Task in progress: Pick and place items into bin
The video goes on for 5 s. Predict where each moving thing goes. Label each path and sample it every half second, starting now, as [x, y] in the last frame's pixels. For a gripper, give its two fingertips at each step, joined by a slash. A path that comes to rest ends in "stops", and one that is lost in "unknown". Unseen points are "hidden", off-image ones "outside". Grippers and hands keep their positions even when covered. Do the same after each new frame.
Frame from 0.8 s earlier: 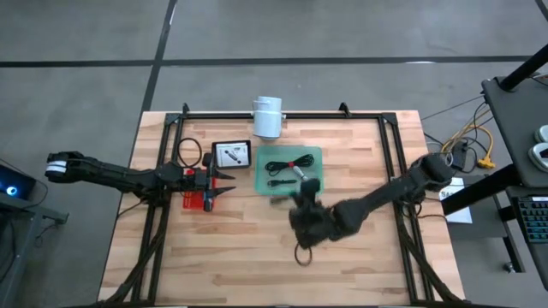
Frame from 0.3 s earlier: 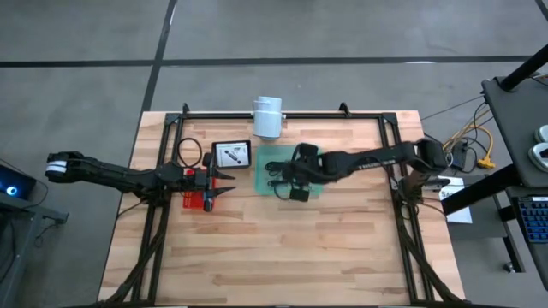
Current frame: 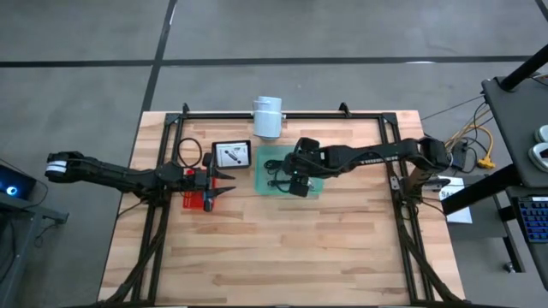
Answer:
robot's left gripper: [236, 179]/[236, 186] [236, 179]/[236, 186] [236, 179]/[235, 186] [236, 179]/[235, 186] [237, 178]/[236, 185] [226, 174]/[226, 181] [217, 171]/[218, 177] stops
robot's right gripper: [292, 170]/[295, 162] [303, 191]/[303, 184] [331, 182]/[331, 182] [348, 174]/[348, 174] [345, 178]/[345, 178] stops

